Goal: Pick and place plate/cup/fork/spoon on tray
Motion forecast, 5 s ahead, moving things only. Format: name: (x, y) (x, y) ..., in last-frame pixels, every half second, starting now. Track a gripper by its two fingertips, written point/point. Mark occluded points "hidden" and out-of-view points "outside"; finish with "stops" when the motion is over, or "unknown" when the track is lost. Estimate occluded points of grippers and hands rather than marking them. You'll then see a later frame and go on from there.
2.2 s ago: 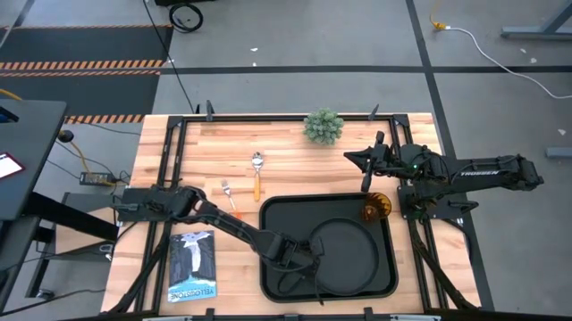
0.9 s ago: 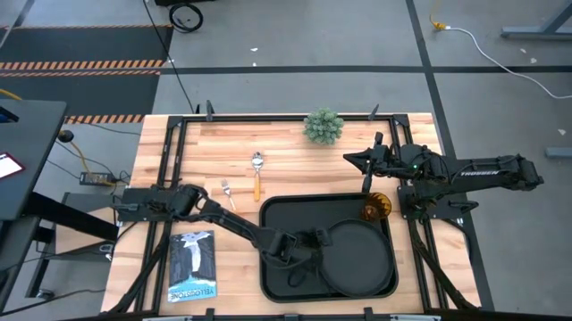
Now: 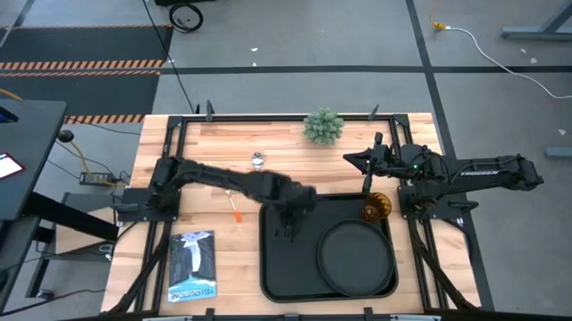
fork with orange handle: (231, 201) (231, 201) (231, 201) (231, 201) (231, 201) (231, 201) hidden hidden (231, 204) (241, 207) (266, 219)
robot's left gripper: (298, 218)/(297, 220) (279, 206)/(279, 206) (254, 202)/(254, 202) (231, 198)/(233, 199) (228, 198)/(234, 200) (227, 199)/(235, 199) (225, 199)/(233, 199) (227, 202)/(232, 202) (229, 204)/(230, 204) (240, 205)/(241, 205) (267, 215)/(268, 215)
robot's right gripper: (344, 157)/(344, 157) (344, 157)/(344, 157) (344, 157)/(344, 157) (344, 160)/(344, 160) (342, 170)/(342, 169) (341, 180)/(341, 180) stops

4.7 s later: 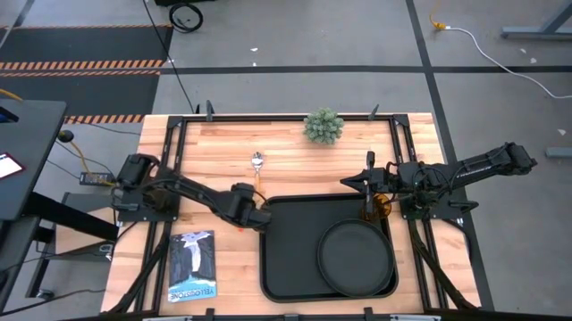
fork with orange handle: (248, 208) (279, 226) (296, 239) (307, 241) (304, 245) (299, 249) (302, 251) stops
robot's left gripper: (248, 206)/(249, 206) (280, 223)/(281, 223) (298, 239)/(299, 239) (309, 238)/(310, 238) (302, 242)/(303, 242) (300, 240)/(301, 240) (303, 246)/(305, 246) (304, 249)/(305, 249) (304, 249)/(307, 249) (302, 248)/(308, 249) (298, 245)/(303, 249)

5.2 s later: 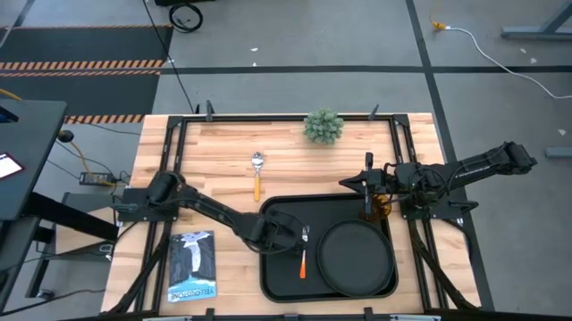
robot's left gripper: (286, 231)/(292, 235) (269, 200)/(274, 203) (273, 174)/(278, 178) (254, 180)/(259, 185) (255, 171)/(260, 175) (248, 170)/(254, 172) (253, 173)/(262, 175) (255, 175)/(264, 177) (257, 177)/(262, 179) (258, 178)/(261, 179) (262, 177)/(265, 178)

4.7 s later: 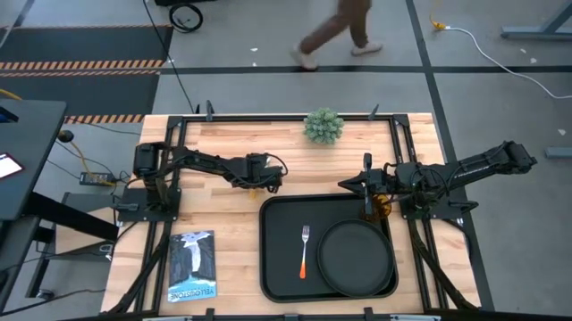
spoon with yellow-orange handle: (257, 176) (267, 187) (275, 216) (287, 236) (292, 246) stops
robot's left gripper: (259, 176)/(262, 177) (266, 187)/(269, 188) (273, 216)/(276, 216) (289, 237)/(292, 237) (292, 249)/(295, 249) (288, 250)/(292, 250) (288, 250)/(293, 250) (288, 248)/(294, 250) (304, 234)/(307, 239) (313, 217)/(315, 221) (318, 222)/(319, 224)

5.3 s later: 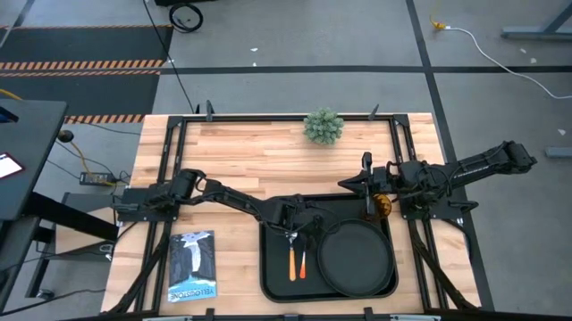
robot's left gripper: (313, 221)/(314, 223) (309, 222)/(310, 224) (309, 222)/(310, 224) (308, 222)/(309, 225) (309, 221)/(310, 224) (296, 209)/(297, 212) (295, 204)/(296, 207) (287, 200)/(288, 203) (270, 181)/(271, 184) (255, 176)/(257, 179) (242, 178)/(242, 181)
robot's right gripper: (339, 184)/(339, 184) (339, 184)/(339, 184) (339, 184)/(339, 184) (339, 184)/(339, 184) (339, 184)/(339, 184) (349, 183)/(349, 183) (354, 188)/(354, 188) stops

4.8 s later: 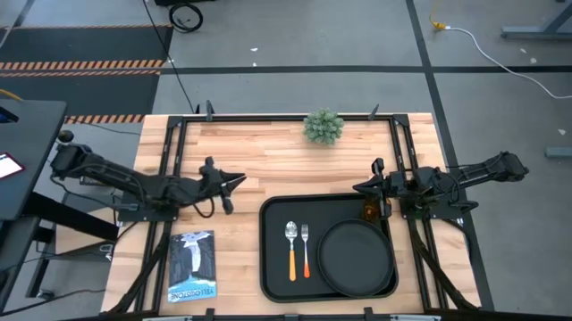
robot's left gripper: (246, 174)/(247, 177) (234, 182)/(235, 185) (235, 200)/(234, 203) (234, 185)/(234, 185) (222, 175)/(222, 175) stops

